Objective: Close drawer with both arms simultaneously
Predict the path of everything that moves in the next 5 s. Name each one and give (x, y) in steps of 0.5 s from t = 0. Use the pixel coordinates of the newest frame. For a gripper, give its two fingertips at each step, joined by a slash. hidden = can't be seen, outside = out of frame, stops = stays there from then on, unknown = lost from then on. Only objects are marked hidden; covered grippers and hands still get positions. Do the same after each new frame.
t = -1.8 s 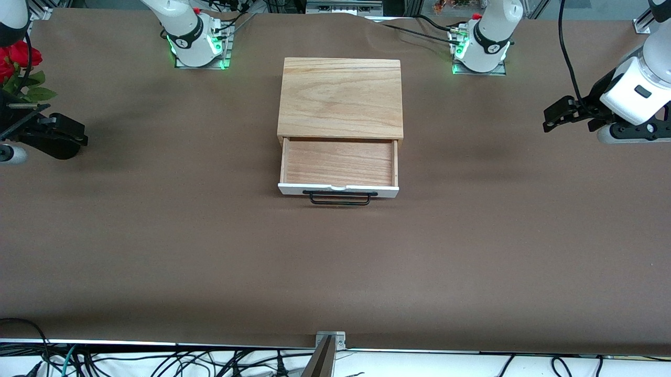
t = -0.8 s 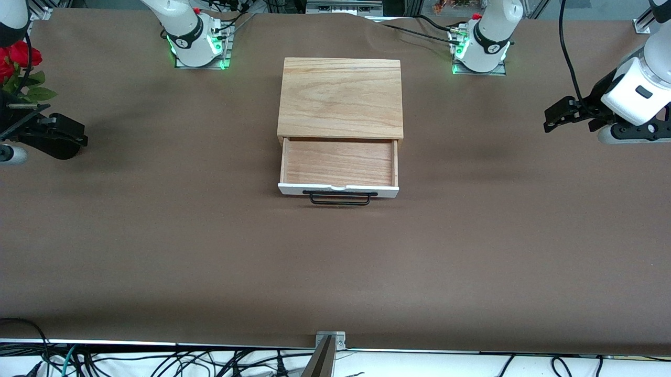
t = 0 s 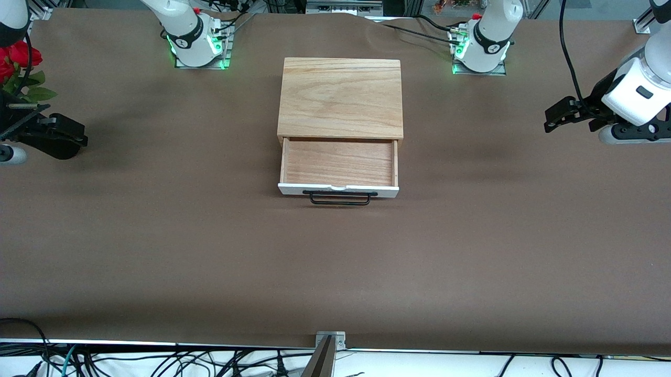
robot's left gripper: (547, 128)/(588, 127) (547, 128)/(588, 127) (547, 128)/(588, 127) (547, 128)/(588, 127) (547, 136)/(588, 134) (541, 137)/(581, 136) (473, 159)/(504, 162) (404, 177)/(432, 182) (370, 185)/(395, 188) (374, 194)/(399, 197) (370, 197)/(394, 199)
robot's right gripper: (40, 143)/(84, 142) (40, 143)/(84, 142) (41, 143)/(84, 143) (58, 151)/(98, 149) (125, 186)/(158, 181) (196, 214)/(228, 205) (242, 225)/(272, 215) (268, 223)/(296, 212) (281, 211)/(308, 200) (283, 203)/(310, 192) (283, 202)/(310, 190)

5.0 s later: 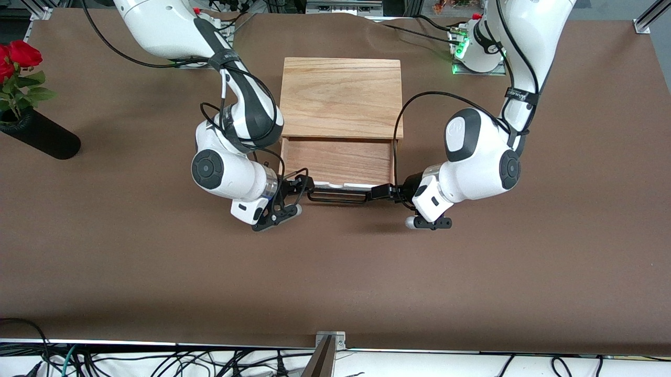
white-fronted wooden drawer: (339, 156) (339, 154) (339, 150) (339, 136) (340, 119) (340, 114) stops
robot's left gripper: (369, 197)/(393, 199) (363, 193)/(387, 195) (362, 186)/(387, 189) (364, 173)/(389, 177) (373, 154)/(398, 159) (374, 144)/(400, 150) (393, 159)/(420, 165) (468, 157)/(498, 163) (534, 120)/(574, 123) (575, 122)/(615, 119) (572, 121)/(613, 119)
robot's right gripper: (283, 202)/(310, 190) (283, 201)/(310, 189) (284, 197)/(311, 185) (286, 185)/(311, 172) (289, 167)/(314, 153) (289, 157)/(314, 143) (290, 159)/(314, 145) (259, 187)/(288, 174) (185, 201)/(218, 194) (91, 183)/(131, 181) (43, 158)/(92, 154)

